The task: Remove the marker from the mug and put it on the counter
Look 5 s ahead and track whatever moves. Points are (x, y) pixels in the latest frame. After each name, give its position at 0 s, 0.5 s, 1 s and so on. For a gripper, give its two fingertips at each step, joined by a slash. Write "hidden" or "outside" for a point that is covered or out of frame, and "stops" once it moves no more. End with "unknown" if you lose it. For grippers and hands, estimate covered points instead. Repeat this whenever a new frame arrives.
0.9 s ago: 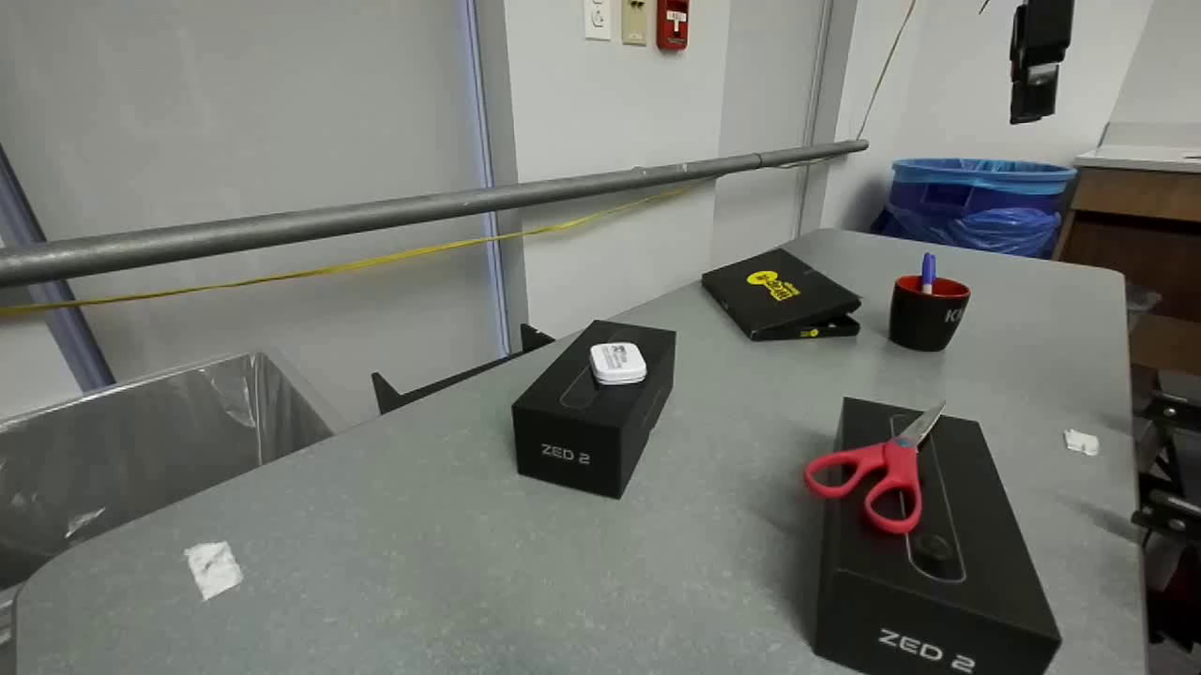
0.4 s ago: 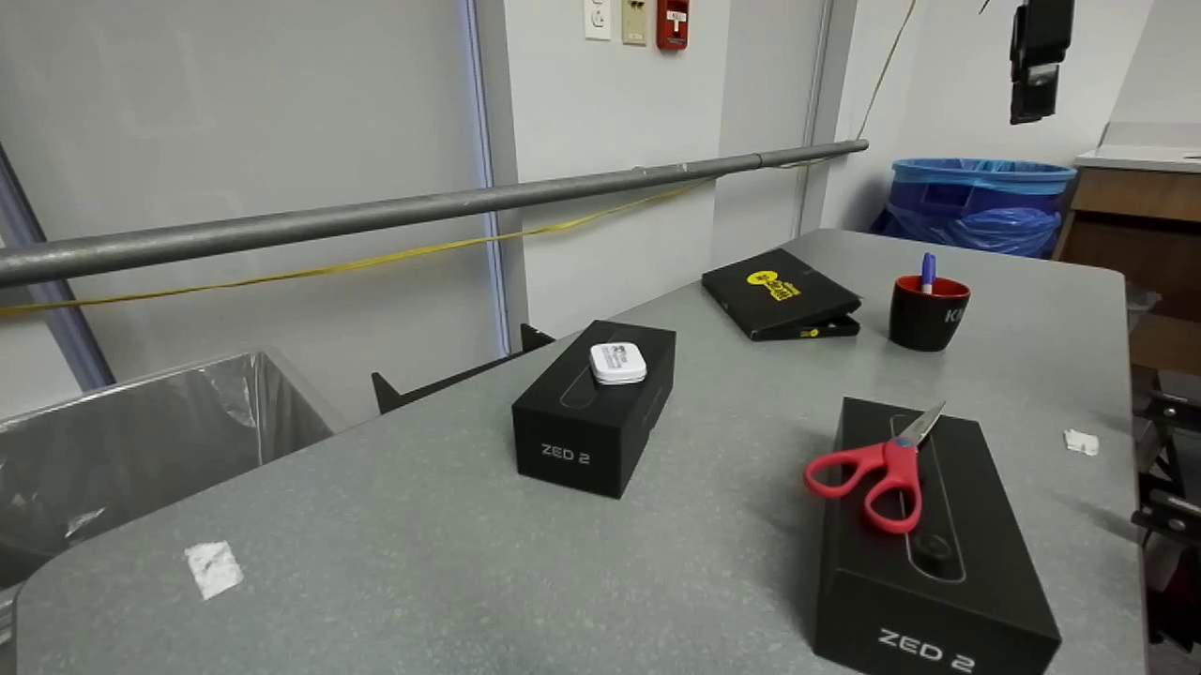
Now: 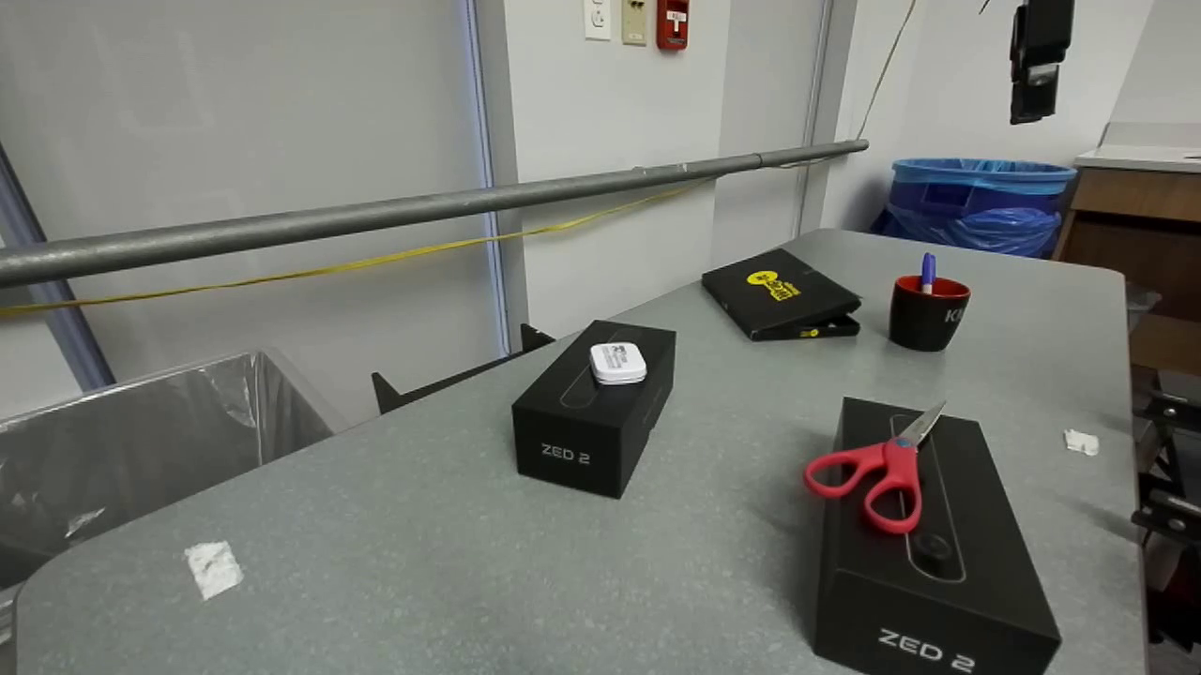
blue-capped marker: (927, 294) (927, 294) (927, 294) (927, 294) (927, 294) (927, 294) (927, 294) (927, 295) (933, 297) (937, 278) (946, 256)
gripper: (1027, 119)/(1036, 116) (1007, 123)/(1004, 124) (986, 162)/(952, 169) (993, 176)/(958, 184) (976, 204)/(933, 216) (962, 248)/(915, 265) (968, 246)/(919, 263) (943, 264)/(916, 271) (922, 268)/(914, 269) (928, 240)/(920, 241) (939, 201)/(933, 202)

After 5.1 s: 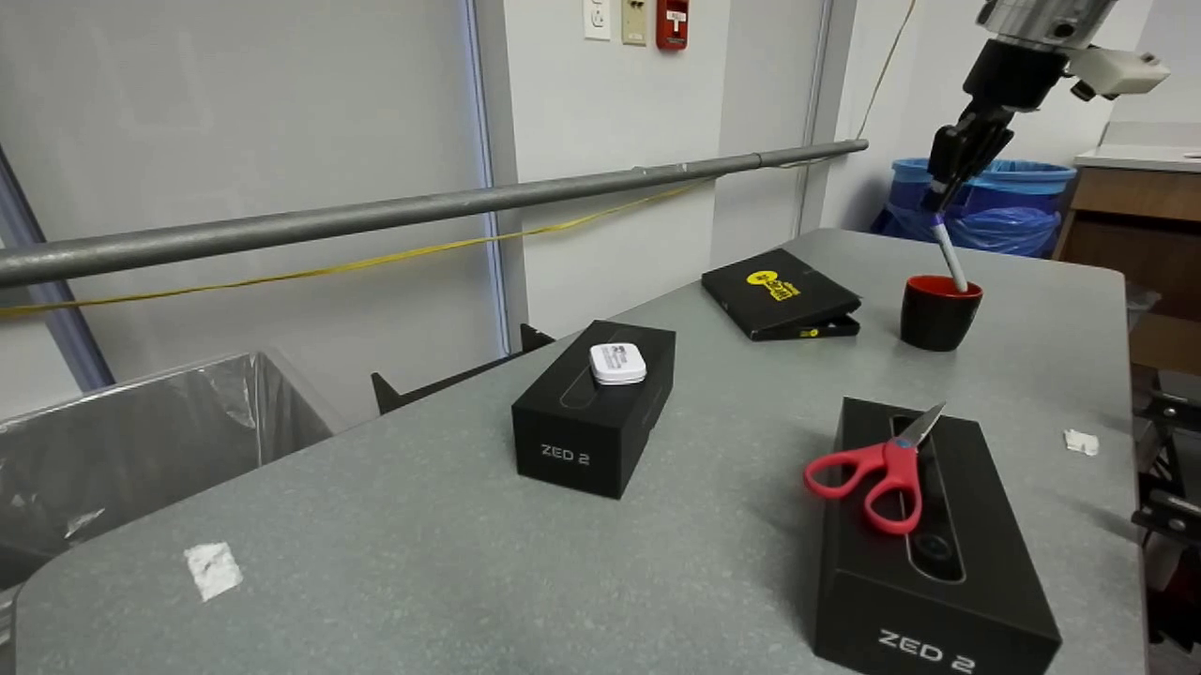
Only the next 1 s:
blue-capped marker: (948, 253) (929, 347) (903, 371)
gripper: (934, 209)/(928, 210) (904, 312)/(900, 316) (877, 334)/(871, 345)

